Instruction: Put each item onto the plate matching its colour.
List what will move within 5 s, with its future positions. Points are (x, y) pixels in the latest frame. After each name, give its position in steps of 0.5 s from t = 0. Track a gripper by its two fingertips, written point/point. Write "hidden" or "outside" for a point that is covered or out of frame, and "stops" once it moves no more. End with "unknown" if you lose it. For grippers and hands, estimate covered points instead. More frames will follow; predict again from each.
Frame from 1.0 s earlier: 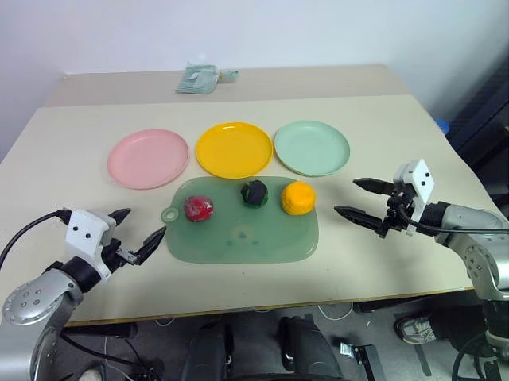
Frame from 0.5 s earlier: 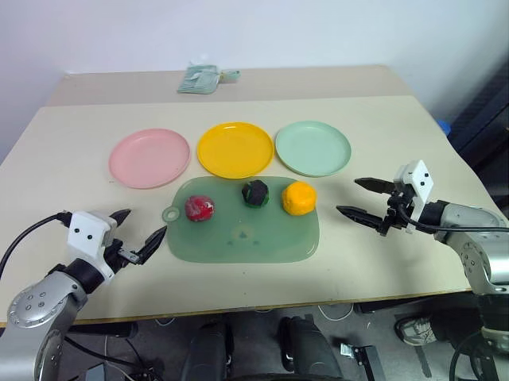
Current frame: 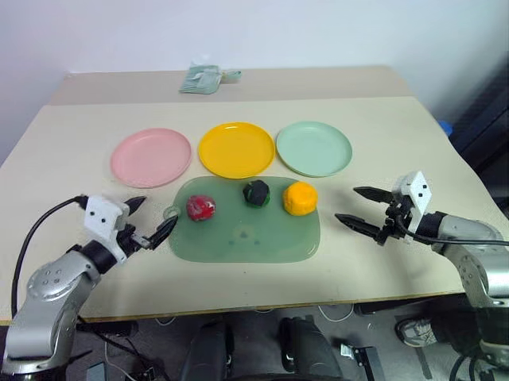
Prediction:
red clay ball: (200, 208) (200, 208) (200, 208) (194, 204) (165, 186) (137, 167) (151, 169) (147, 174) stops
dark green clay ball: (254, 193) (254, 193) (254, 193) (254, 193) (254, 193) (254, 193) (254, 193) (254, 193) (262, 186) (314, 152) (320, 153)
left gripper: (146, 197)/(178, 215) (188, 184)/(213, 207) (191, 192)/(214, 210) (187, 194)/(208, 209) (155, 182)/(177, 189) (123, 169)/(146, 170) (146, 191)/(177, 209) (179, 207)/(206, 234) (191, 209)/(216, 238) (202, 208)/(227, 239) (204, 209)/(229, 239)
right gripper: (353, 189)/(334, 215) (324, 197)/(307, 229) (314, 195)/(298, 230) (307, 190)/(290, 227) (298, 182)/(280, 219) (289, 175)/(270, 211) (267, 170)/(247, 201) (256, 177)/(237, 202) (261, 174)/(250, 187) (316, 137)/(301, 148) (317, 121)/(290, 139)

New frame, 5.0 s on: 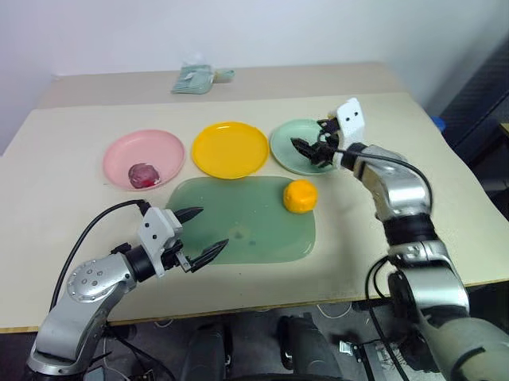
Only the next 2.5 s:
yellow clay ball: (301, 196) (301, 196) (303, 194) (247, 151) (239, 160) (239, 160)
left gripper: (204, 209)/(229, 239) (226, 209)/(248, 244) (226, 211)/(249, 246) (162, 187)/(196, 203) (159, 197)/(195, 213) (142, 208)/(177, 226)
right gripper: (317, 121)/(290, 139) (308, 179)/(291, 206) (313, 180)/(294, 202) (254, 141)/(236, 160) (249, 130)/(227, 153) (337, 192)/(321, 221)

